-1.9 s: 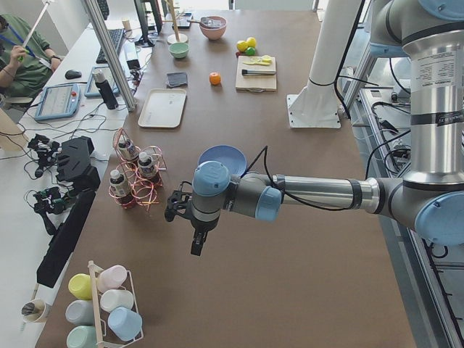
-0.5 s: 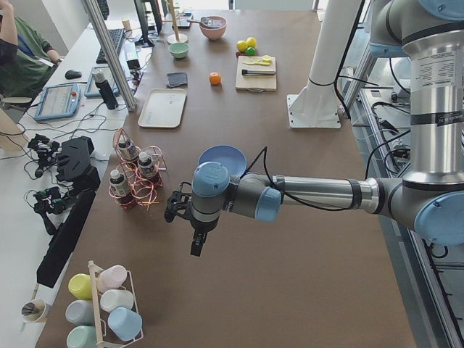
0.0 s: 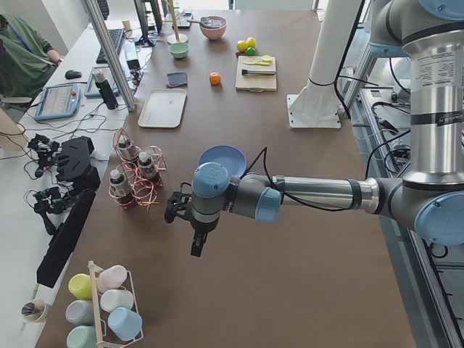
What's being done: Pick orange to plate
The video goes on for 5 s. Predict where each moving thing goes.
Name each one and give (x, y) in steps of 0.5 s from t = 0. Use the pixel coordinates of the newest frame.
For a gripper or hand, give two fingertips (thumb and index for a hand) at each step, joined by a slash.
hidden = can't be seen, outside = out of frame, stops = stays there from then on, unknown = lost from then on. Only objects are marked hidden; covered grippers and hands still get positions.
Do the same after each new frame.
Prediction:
green-handled reacher stick: hidden hidden hidden hidden hidden (60, 31) (51, 27) (40, 22) (44, 19) (56, 17) (53, 17)
hand on the right: (53, 62)/(58, 67) (53, 63)/(57, 67) (53, 63)/(58, 67) (53, 63)/(58, 67) (56, 40)/(64, 44) (58, 17)/(69, 20) (56, 13)/(66, 12) (52, 12)/(61, 9) (49, 11)/(57, 7) stops
robot's left gripper: (197, 252)/(205, 226) (198, 252)/(205, 227) (198, 252)/(205, 227) (197, 252)/(205, 226) (195, 250)/(203, 225) (191, 245)/(200, 220) (189, 246)/(198, 221) (182, 237)/(193, 213) (188, 213)/(195, 192) (204, 197)/(205, 177) (214, 193)/(214, 174)
robot's right gripper: (233, 6)/(232, 1) (232, 6)/(231, 0) (232, 6)/(231, 0) (231, 4)/outside (231, 4)/outside (230, 3)/outside (229, 3)/outside (226, 3)/outside (222, 7)/(222, 1) (219, 11)/(221, 6) (218, 19)/(220, 14)

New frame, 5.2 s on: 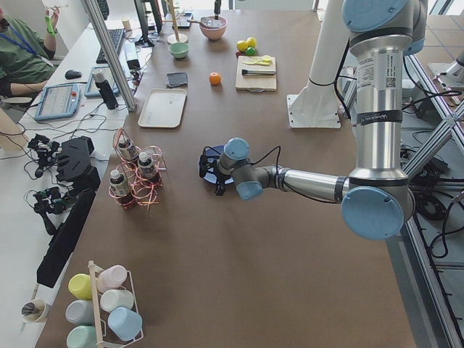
blue plate: (223, 164) (223, 163) (223, 162) (223, 161) (217, 137) (211, 112) (216, 107) (222, 107) (228, 107) stops
hand on the right: (48, 10)/(55, 7) (47, 10)/(54, 7) (46, 10)/(52, 6) (46, 9)/(51, 5) (42, 10)/(47, 4) (39, 10)/(44, 4) (39, 10)/(44, 4) (39, 10)/(44, 4) (40, 9)/(44, 4) (38, 10)/(43, 6) (37, 11)/(42, 7)
robot's left gripper: (217, 192)/(218, 174) (222, 191)/(223, 175) (222, 185)/(222, 183) (221, 177)/(221, 175) (212, 153)/(212, 152) (214, 127)/(213, 126) (227, 115)/(227, 114) (233, 118)/(233, 117) (231, 120)/(228, 110) (230, 121)/(226, 106) (229, 121)/(225, 106)
robot's right gripper: (217, 23)/(219, 17) (217, 26)/(219, 20) (217, 26)/(219, 21) (216, 26)/(218, 21) (214, 36)/(216, 30) (212, 57)/(215, 50) (213, 69)/(215, 62) (210, 74)/(213, 66) (212, 77)/(215, 69) (213, 82)/(216, 73) (212, 85)/(215, 78)

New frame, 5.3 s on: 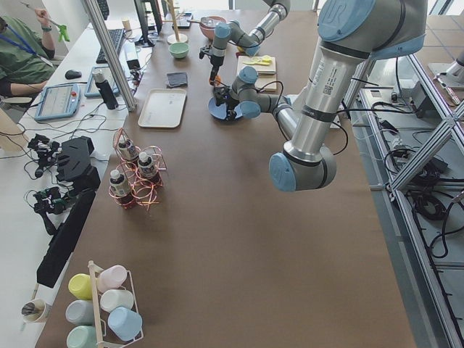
orange: (215, 79) (216, 84) (218, 89) (221, 95) (226, 102) stops
green-handled reacher stick: (47, 19) (44, 19) (41, 19) (38, 18) (37, 13) (39, 18) (42, 23) (44, 25) (45, 27) (43, 29) (42, 30)
robot's left gripper: (226, 121)/(223, 105) (209, 134)/(209, 119) (198, 149)/(199, 133) (196, 175)/(200, 157) (195, 198)/(203, 179) (195, 202)/(203, 183) (194, 204)/(202, 185) (195, 231)/(204, 209) (197, 244)/(205, 220) (198, 248)/(205, 224) (200, 252)/(207, 226)
robot's right gripper: (212, 86)/(215, 80) (210, 88)/(212, 82) (214, 96)/(216, 90) (219, 102)/(221, 95) (224, 109)/(226, 102) (226, 111)/(228, 102) (224, 95)/(226, 86) (218, 53)/(220, 45) (219, 20)/(218, 12) (226, 5)/outside (225, 6)/(225, 0)

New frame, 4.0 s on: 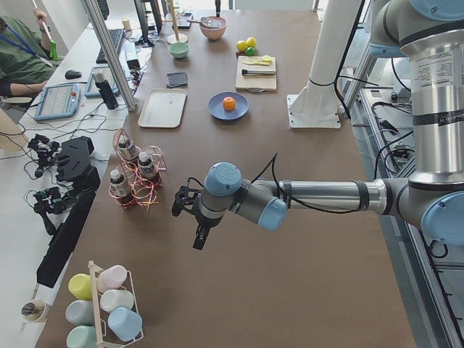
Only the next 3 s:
green-handled reacher stick: (45, 27) (43, 28) (42, 30) (39, 29) (34, 22) (32, 19) (31, 17)
robot's right gripper: (219, 21)/(218, 13) (225, 6)/outside (225, 6)/(225, 0) stops

